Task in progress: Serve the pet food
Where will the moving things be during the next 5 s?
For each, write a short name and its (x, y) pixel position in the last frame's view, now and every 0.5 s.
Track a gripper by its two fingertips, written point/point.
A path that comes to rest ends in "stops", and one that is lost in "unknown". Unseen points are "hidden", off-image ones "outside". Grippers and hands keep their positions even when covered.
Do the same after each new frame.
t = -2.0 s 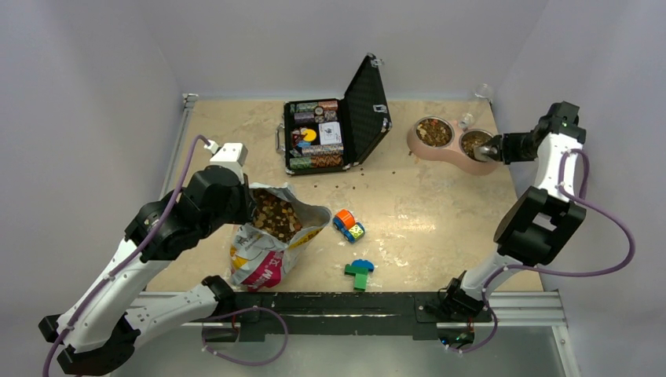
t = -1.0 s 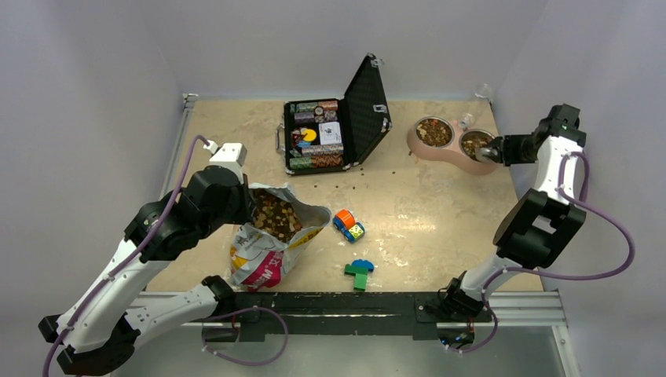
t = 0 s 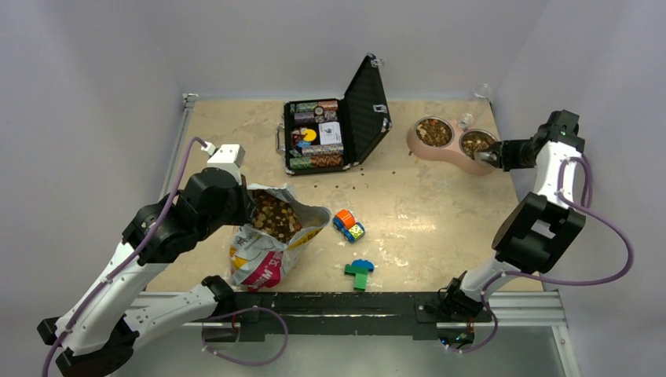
pet food bag: (273, 235) (273, 235) (273, 235) (273, 235) (272, 236) (271, 238) (272, 240) (273, 242) (274, 242) (273, 245) (270, 251)
metal scoop: (493, 157) (493, 157) (495, 153) (493, 156) (491, 161) (484, 163) (430, 204) (406, 221) (407, 227) (410, 233) (410, 233)
robot's left gripper: (254, 203)/(254, 203) (254, 203)/(254, 203) (254, 203)/(254, 203) (254, 203)/(254, 203) (254, 204)/(254, 204) (251, 209)/(251, 209) (258, 212)/(258, 212) (264, 212)/(264, 212) (265, 213)/(265, 213) (266, 217)/(266, 217) (266, 224)/(266, 224)
robot's right gripper: (484, 153)/(484, 159) (485, 153)/(485, 159) (487, 149)/(487, 155) (486, 151)/(486, 157) (481, 158)/(482, 164) (476, 158)/(477, 164) (416, 222)/(418, 227) (407, 241)/(419, 260) (420, 227)/(444, 239) (337, 228)/(362, 218) (290, 226)/(301, 220)

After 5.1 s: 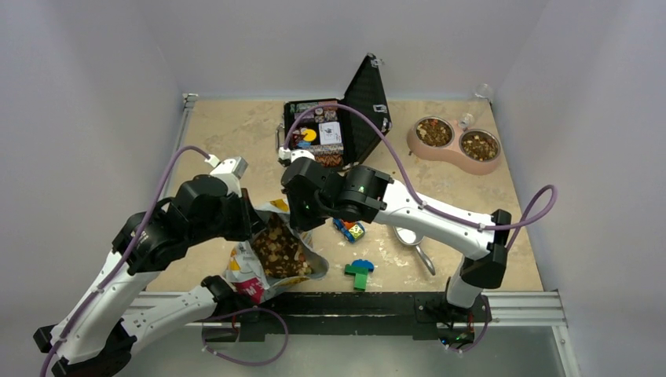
pet food bag: (270, 253) (272, 248) (278, 239) (282, 236) (287, 233) (288, 229) (288, 218) (287, 216) (287, 215) (286, 213) (281, 212)
robot's left gripper: (267, 225)/(267, 225) (265, 218)/(287, 229) (277, 215)/(299, 230) (267, 232)/(287, 247) (272, 250)/(288, 262) (279, 243)/(294, 256) (266, 234)/(266, 234) (260, 234)/(260, 234) (258, 231)/(258, 231) (254, 227)/(254, 227) (241, 216)/(241, 216)
robot's right gripper: (294, 222)/(295, 222) (311, 204)/(311, 204) (300, 188)/(300, 188) (305, 182)/(305, 182) (313, 180)/(313, 180) (315, 176)/(315, 176) (313, 154)/(325, 160) (333, 162)/(341, 143) (325, 179)/(323, 154) (309, 175)/(306, 166) (321, 168)/(321, 168)

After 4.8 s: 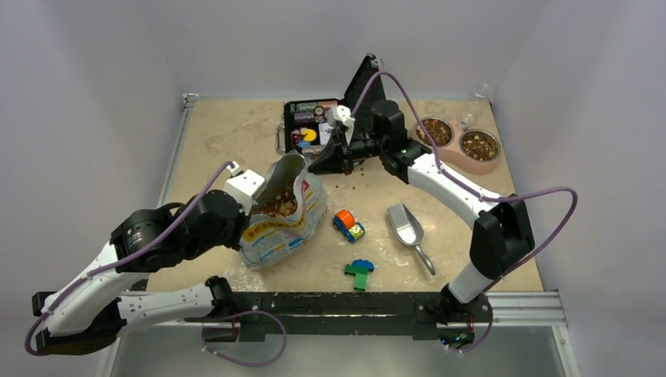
pet food bag: (283, 212) (278, 211) (277, 213) (295, 216) (299, 214) (303, 212) (306, 213) (308, 214) (307, 219) (302, 216) (291, 217)
orange and blue toy truck: (349, 225) (349, 225) (349, 225) (355, 230) (364, 240) (372, 251) stops
robot's left gripper: (248, 221)/(248, 221) (239, 216)/(239, 216) (240, 219)/(240, 219) (255, 211)/(255, 211) (215, 200)/(242, 202) (266, 202)/(292, 174) (267, 204)/(276, 165) (267, 215)/(273, 191) (260, 212)/(260, 212) (257, 201)/(257, 201) (243, 192)/(243, 192)
robot's right gripper: (309, 169)/(309, 169) (322, 178)/(322, 151) (299, 197)/(290, 174) (335, 183)/(335, 182) (335, 180)/(335, 179) (335, 174)/(335, 173) (339, 179)/(339, 179) (340, 181)/(340, 180) (332, 202)/(330, 176) (334, 180)/(334, 180) (333, 196)/(331, 174)

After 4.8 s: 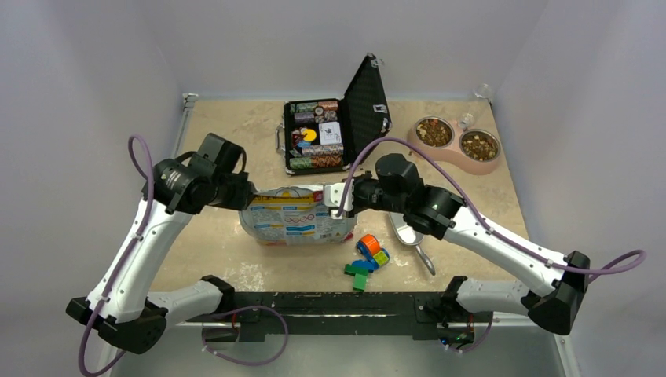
pet food bag: (298, 215) (278, 222) (277, 223) (278, 223) (278, 221) (285, 219) (288, 217) (290, 210) (290, 205) stops
robot's left gripper: (252, 193)/(252, 193) (233, 207)/(233, 207) (233, 207)/(233, 207) (228, 206)/(229, 201) (222, 200)/(222, 200) (231, 192)/(231, 192) (236, 196)/(236, 196) (241, 169)/(241, 169) (236, 175)/(236, 175) (236, 177)/(236, 177) (235, 177)/(235, 171)
robot's right gripper: (334, 185)/(334, 185) (312, 207)/(307, 172) (280, 223)/(271, 190) (285, 200)/(285, 200) (306, 182)/(306, 176) (322, 182)/(322, 182) (313, 189)/(313, 186) (329, 186)/(329, 186) (315, 202)/(325, 180) (271, 194)/(277, 169) (276, 184)/(276, 184)

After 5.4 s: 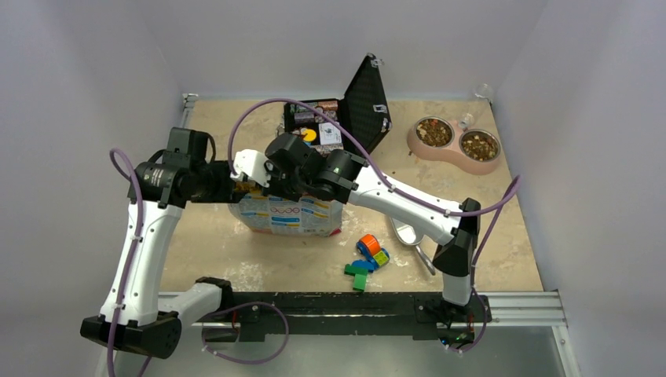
pet food bag: (285, 206) (286, 205) (288, 204) (290, 204) (292, 203) (295, 203) (298, 203) (297, 203) (293, 204) (291, 208) (289, 209)
robot's left gripper: (248, 190)/(248, 174) (253, 178)/(253, 178) (257, 178)/(257, 178) (258, 176)/(258, 176) (259, 176)/(259, 176) (262, 176)/(262, 176) (267, 177)/(267, 177) (267, 178)/(267, 178) (254, 181)/(254, 180) (279, 198)/(283, 173) (285, 197)/(288, 185)
robot's right gripper: (278, 188)/(278, 185) (288, 182)/(288, 182) (296, 180)/(297, 179) (311, 175)/(312, 173) (319, 175)/(319, 175) (329, 175)/(329, 175) (340, 177)/(340, 177) (351, 181)/(351, 181) (386, 192)/(401, 176) (341, 201)/(352, 178) (318, 202)/(325, 183)

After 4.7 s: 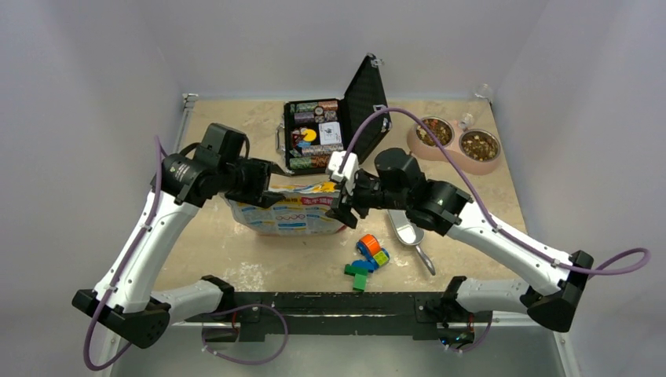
robot's left gripper: (284, 196)/(288, 177) (271, 200)/(271, 198) (261, 191)/(262, 189) (240, 189)/(240, 189) (233, 189)/(233, 189) (233, 189)/(233, 188) (243, 201)/(246, 180) (277, 200)/(279, 189) (284, 190)/(284, 188) (298, 189)/(298, 189) (306, 195)/(310, 182)
robot's right gripper: (326, 213)/(334, 188) (320, 190)/(322, 184) (319, 188)/(319, 188) (320, 188)/(320, 188) (323, 189)/(323, 189) (324, 190)/(324, 190) stops

